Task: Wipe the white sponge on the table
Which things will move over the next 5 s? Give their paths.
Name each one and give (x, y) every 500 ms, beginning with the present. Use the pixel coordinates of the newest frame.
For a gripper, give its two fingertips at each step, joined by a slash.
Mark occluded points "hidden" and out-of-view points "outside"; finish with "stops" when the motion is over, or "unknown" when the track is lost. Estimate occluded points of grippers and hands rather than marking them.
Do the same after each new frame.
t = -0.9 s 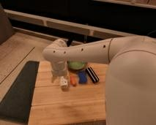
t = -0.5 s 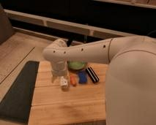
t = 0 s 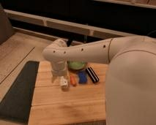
robot's right gripper: (54, 82)/(69, 81) (54, 82)/(69, 81) (54, 82)/(69, 81) (56, 77)/(71, 75) (60, 65)/(74, 61) (69, 71)/(82, 67) (72, 70)/(83, 65) (71, 70)/(83, 66) (74, 75)/(85, 70) (75, 78)/(86, 73) (76, 80)/(86, 76)

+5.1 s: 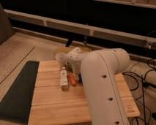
blue sponge: (83, 77) (83, 78) (82, 81) hidden hidden hidden hidden hidden hidden hidden hidden
robot's right gripper: (77, 80)/(85, 76) (80, 79)/(81, 79) (77, 83)/(78, 83) (82, 83)/(83, 82) (82, 78)/(83, 77) (77, 78)/(78, 78) (75, 81)/(76, 81) (80, 84)/(81, 84) (83, 79)/(84, 78) (78, 78)/(78, 77) (74, 80)/(78, 78)

